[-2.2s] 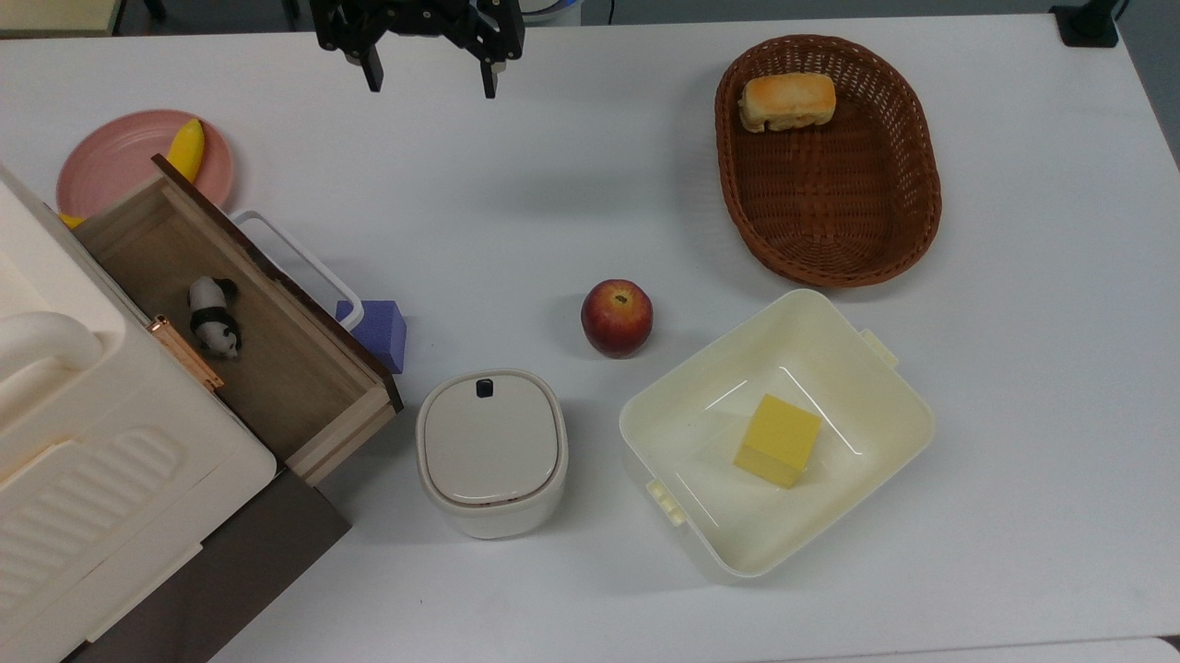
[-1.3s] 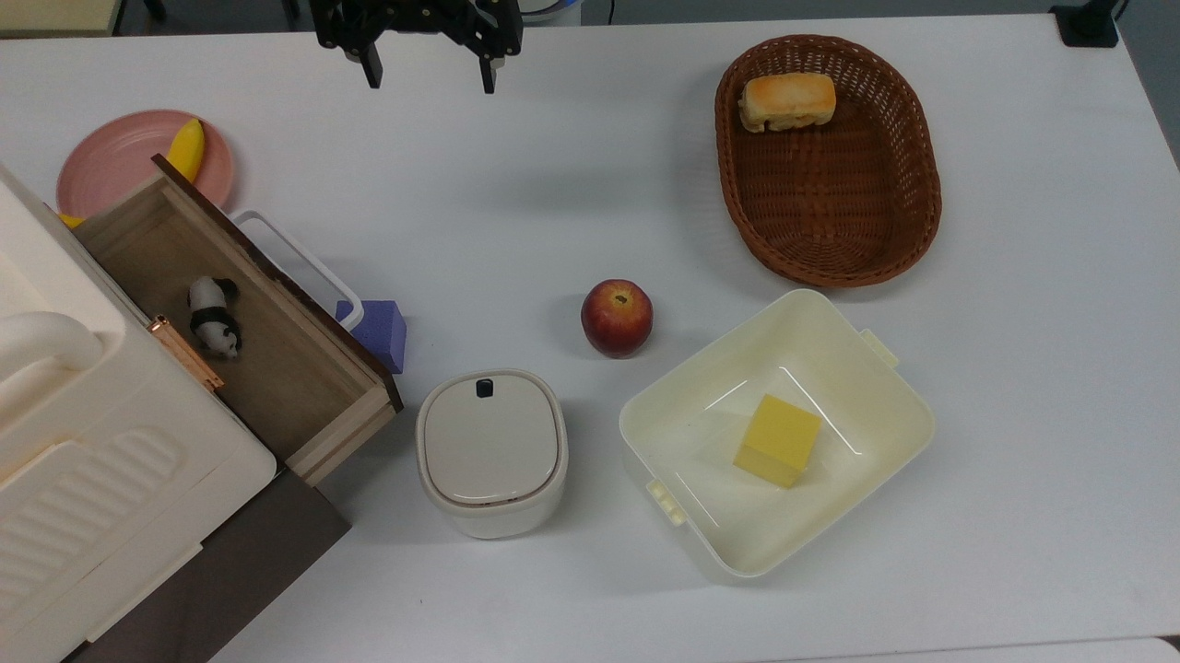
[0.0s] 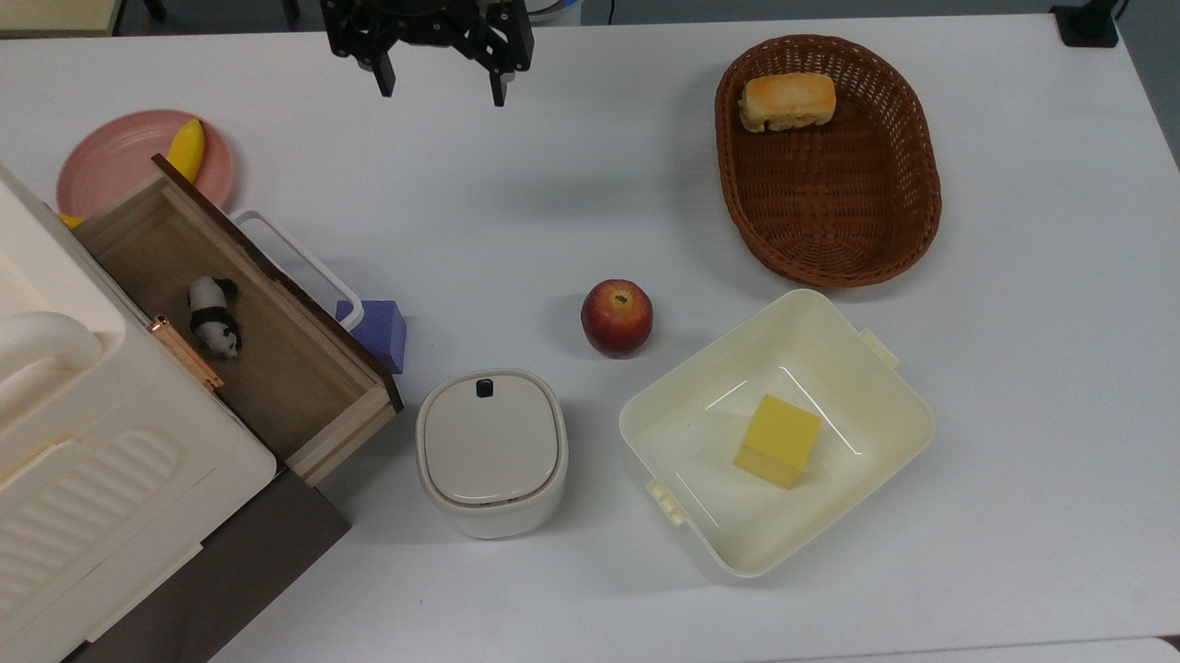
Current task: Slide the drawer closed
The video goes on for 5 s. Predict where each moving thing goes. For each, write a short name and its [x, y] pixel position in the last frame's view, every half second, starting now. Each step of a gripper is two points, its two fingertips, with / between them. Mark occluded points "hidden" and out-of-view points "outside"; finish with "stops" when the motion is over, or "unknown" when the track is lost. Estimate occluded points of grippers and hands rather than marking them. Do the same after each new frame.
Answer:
wooden drawer with white handle: [221, 330] [221, 330] [221, 330] [221, 330] [221, 330] [221, 330] [219, 332] [214, 338] [203, 347] [187, 359] [169, 372]
toy panda: [214, 317] [214, 317] [214, 317] [214, 317] [214, 317] [214, 317] [212, 319] [206, 323] [196, 331] [179, 342] hidden
gripper: [394, 89]/[497, 97] [425, 107]/[472, 111] [456, 117]/[457, 117] [445, 195]/[446, 196] [377, 252]/[377, 252] [357, 262]/[357, 262] [344, 270]/[345, 270] [332, 277]/[332, 278] [325, 288]/[325, 288] [314, 301]/[314, 302] [286, 310]/[287, 310]

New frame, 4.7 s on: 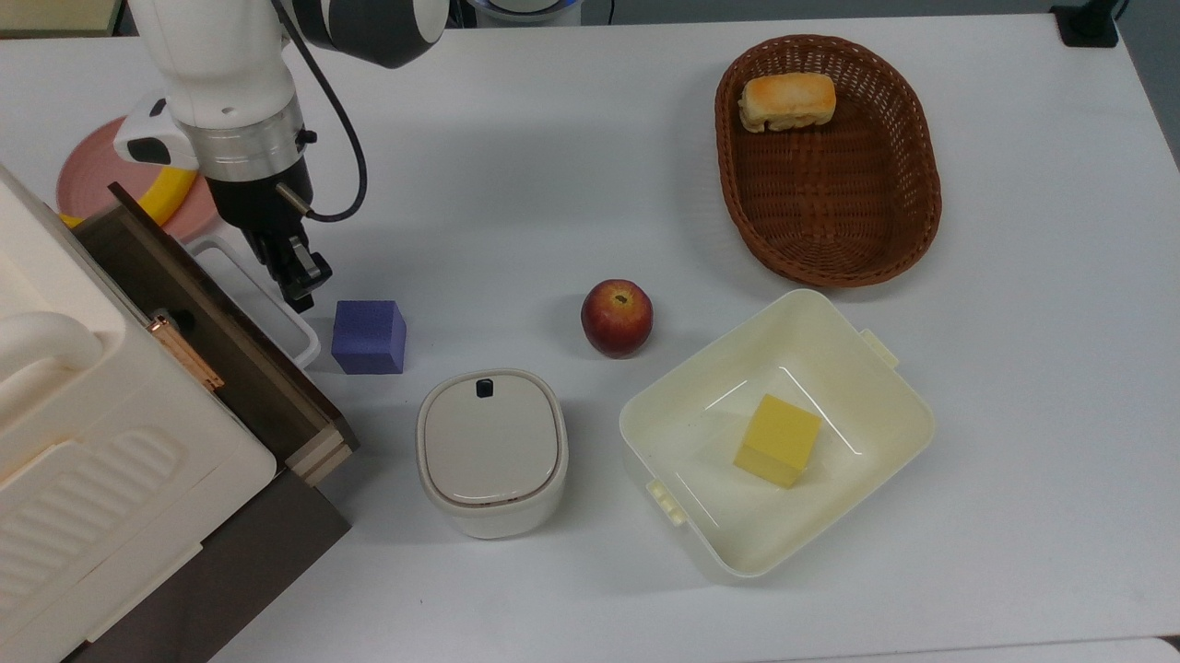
wooden drawer with white handle: [179, 365] [160, 378] [154, 385] [144, 393] [135, 399] [129, 403] stops
gripper: [302, 308]/[303, 308] [276, 315]/[277, 315] [275, 325]/[275, 326] [265, 331]/[265, 332] [249, 330]/[250, 330] [239, 332]/[239, 333] [256, 338]/[257, 339] [408, 355]/[409, 355] [454, 216]/[455, 217] [448, 94]/[518, 104] [430, 83]/[535, 84]

